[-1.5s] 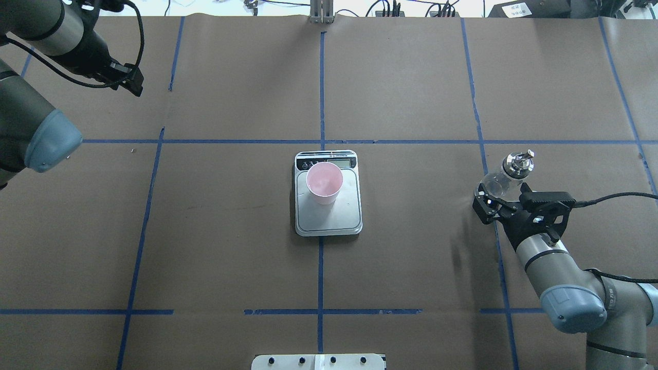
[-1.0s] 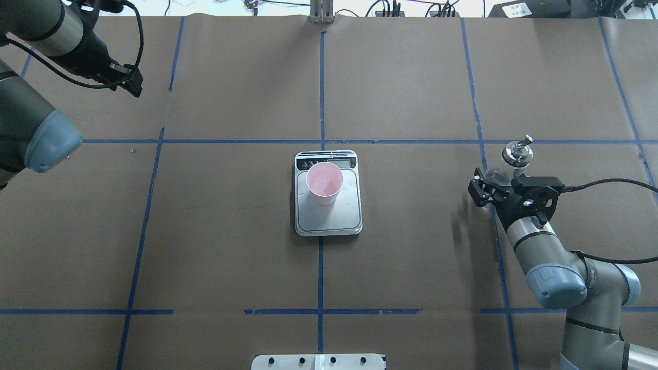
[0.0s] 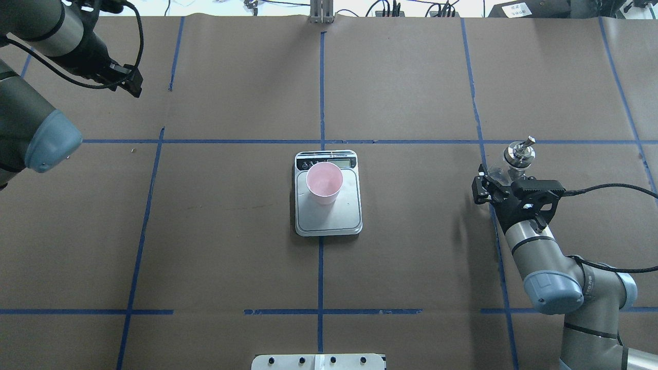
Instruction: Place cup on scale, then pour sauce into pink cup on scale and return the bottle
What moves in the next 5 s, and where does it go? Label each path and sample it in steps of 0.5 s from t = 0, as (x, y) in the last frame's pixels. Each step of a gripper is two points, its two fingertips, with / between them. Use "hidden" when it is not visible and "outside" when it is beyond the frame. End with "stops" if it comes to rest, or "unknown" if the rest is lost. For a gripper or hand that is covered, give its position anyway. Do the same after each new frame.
clear glass bottle with metal spout: (509, 170) (495, 167) (482, 165) (461, 160) (444, 158) (425, 160) (403, 163) (396, 161) stops
robot's left gripper: (117, 87)/(139, 93) (117, 87)/(139, 93) (116, 88)/(138, 94) (116, 89)/(138, 95) (115, 90)/(136, 96) (100, 86)/(122, 94) stops
robot's right gripper: (482, 166)/(508, 166) (478, 162)/(506, 161) (463, 163)/(491, 158) (443, 160)/(471, 153) (428, 158)/(456, 149) (413, 163)/(437, 150) (403, 161)/(423, 146) (397, 157)/(414, 141) (405, 156)/(415, 138) (407, 154)/(411, 136) (405, 152)/(405, 133)

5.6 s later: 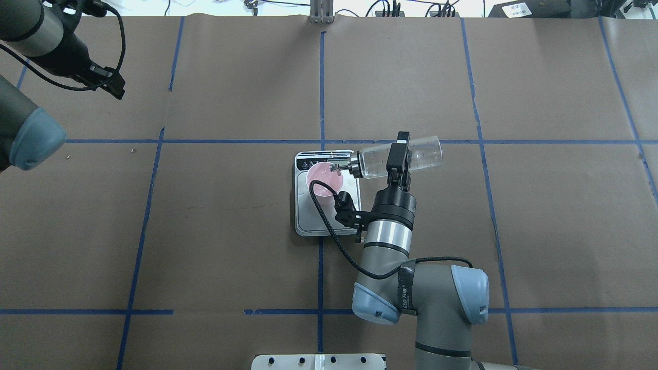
clear glass bottle with metal spout: (394, 158) (394, 157) (394, 157) (392, 156) (394, 162) (404, 164) (436, 164) (470, 167) (486, 172) (490, 173) (493, 173)
robot's right gripper: (406, 150)/(404, 132) (407, 150)/(404, 132) (407, 150)/(405, 132) (402, 149)/(406, 130) (396, 159)/(413, 142) (395, 165)/(421, 152) (419, 164)/(448, 159) (449, 165)/(478, 164) (461, 170)/(489, 169) (466, 171)/(493, 170) (470, 169)/(497, 169)

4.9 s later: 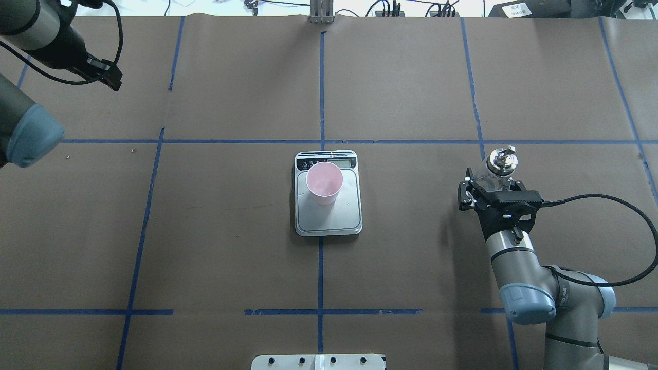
robot's left gripper: (93, 78)/(118, 87) (94, 78)/(119, 86) (94, 77)/(119, 86) (93, 78)/(119, 87) (93, 78)/(118, 87) (91, 78)/(117, 88) (87, 76)/(111, 86) (36, 52)/(59, 62) outside outside outside
robot's right gripper: (470, 169)/(497, 169) (469, 172)/(504, 172) (467, 178)/(505, 178) (468, 194)/(506, 193) (492, 208)/(531, 204) (528, 211)/(569, 205) (570, 177)/(610, 173) (611, 106)/(650, 106) outside outside outside

